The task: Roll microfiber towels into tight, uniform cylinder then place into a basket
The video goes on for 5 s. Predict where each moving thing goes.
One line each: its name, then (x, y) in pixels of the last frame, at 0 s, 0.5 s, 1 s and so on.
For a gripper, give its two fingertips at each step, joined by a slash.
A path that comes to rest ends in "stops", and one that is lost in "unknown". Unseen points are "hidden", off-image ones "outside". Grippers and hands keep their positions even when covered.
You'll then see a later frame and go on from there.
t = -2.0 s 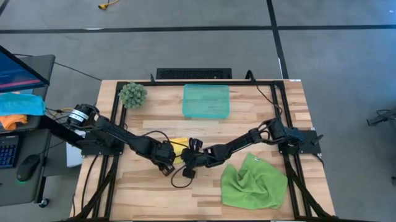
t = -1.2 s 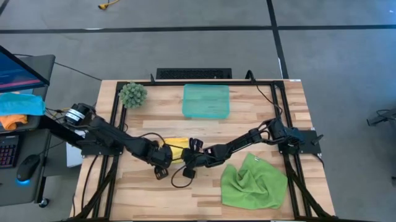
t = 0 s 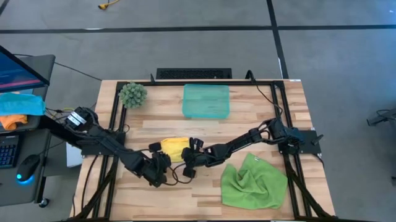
robot's right gripper: (184, 157)/(184, 156) (184, 157)/(184, 156) (184, 157)/(184, 157) (184, 157)/(184, 157) (184, 157)/(184, 157) (185, 158)/(185, 156) (189, 156)/(189, 153) (188, 165)/(187, 160) (185, 162)/(184, 153) (186, 158)/(186, 151) (185, 152)/(185, 152)

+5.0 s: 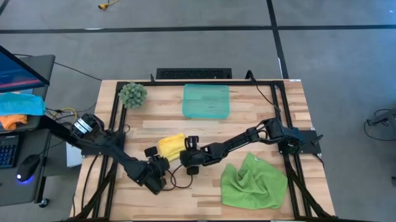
yellow microfiber towel: (173, 147) (173, 147) (174, 146) (175, 148) (174, 159) (171, 166) (173, 163) stops
robot's left gripper: (163, 161)/(165, 167) (164, 161)/(165, 167) (164, 155)/(165, 160) (164, 156)/(164, 159) (161, 166)/(161, 166) (159, 168)/(159, 168) (161, 164)/(162, 164) stops
robot's right gripper: (185, 152)/(185, 152) (186, 154)/(186, 153) (186, 154)/(186, 154) (185, 159)/(185, 158) (183, 173)/(183, 172) (181, 182)/(181, 182) (182, 182)/(182, 181) (183, 177)/(184, 173) (185, 178)/(185, 173) (178, 174)/(178, 169) (178, 174)/(178, 169)

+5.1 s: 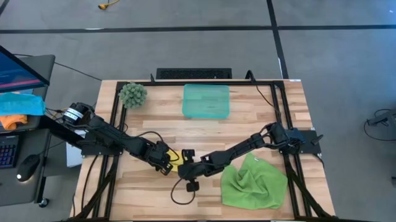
robot's right gripper: (180, 173)/(179, 168) (182, 170)/(182, 166) (186, 167)/(186, 163) (186, 166)/(186, 164) (187, 165)/(187, 164) (187, 165)/(187, 164) (187, 165)/(187, 164) (187, 166)/(187, 165) (187, 167)/(187, 165) (188, 165)/(188, 163) (190, 163)/(190, 161)

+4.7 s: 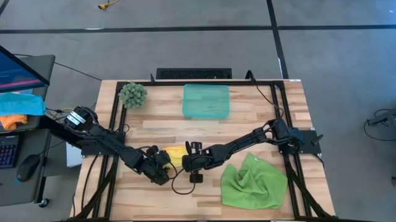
robot's right gripper: (188, 165)/(188, 163) (189, 163)/(189, 161) (205, 159)/(206, 157) (188, 175)/(187, 173) (187, 170)/(185, 164) (187, 170)/(184, 163) (188, 167)/(185, 160) (187, 165)/(185, 158) (187, 162)/(185, 156) (188, 164)/(187, 159) (187, 163)/(186, 161)

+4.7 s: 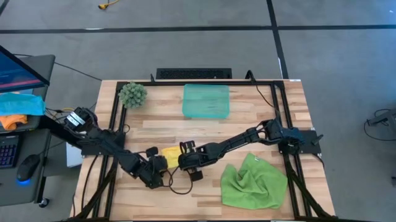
yellow microfiber towel: (174, 157) (174, 156) (174, 156) (174, 155) (174, 165) (174, 168) stops
robot's left gripper: (164, 165)/(165, 171) (161, 163)/(161, 170) (164, 159)/(165, 165) (164, 157)/(165, 161) (161, 166)/(161, 166) (159, 170)/(160, 171) stops
robot's right gripper: (187, 163)/(187, 161) (186, 162)/(186, 162) (186, 163)/(186, 163) (186, 166)/(186, 165) (185, 174)/(185, 173) (182, 187)/(182, 186) (185, 183)/(185, 182) (185, 180)/(186, 175) (191, 169)/(192, 164) (181, 179)/(180, 174) (184, 173)/(184, 168)

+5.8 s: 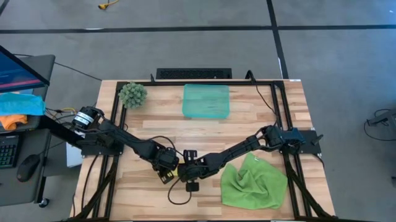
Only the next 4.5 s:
robot's left gripper: (160, 170)/(163, 174) (157, 162)/(159, 167) (165, 167)/(165, 172) (167, 166)/(168, 170) (163, 165)/(165, 169) stops
robot's right gripper: (185, 172)/(185, 168) (185, 173)/(185, 168) (185, 173)/(185, 169) (185, 173)/(185, 168) (185, 174)/(185, 170) (185, 174)/(185, 170) (189, 174)/(190, 168) (200, 171)/(199, 165) (210, 166)/(210, 162) (194, 166)/(196, 162)

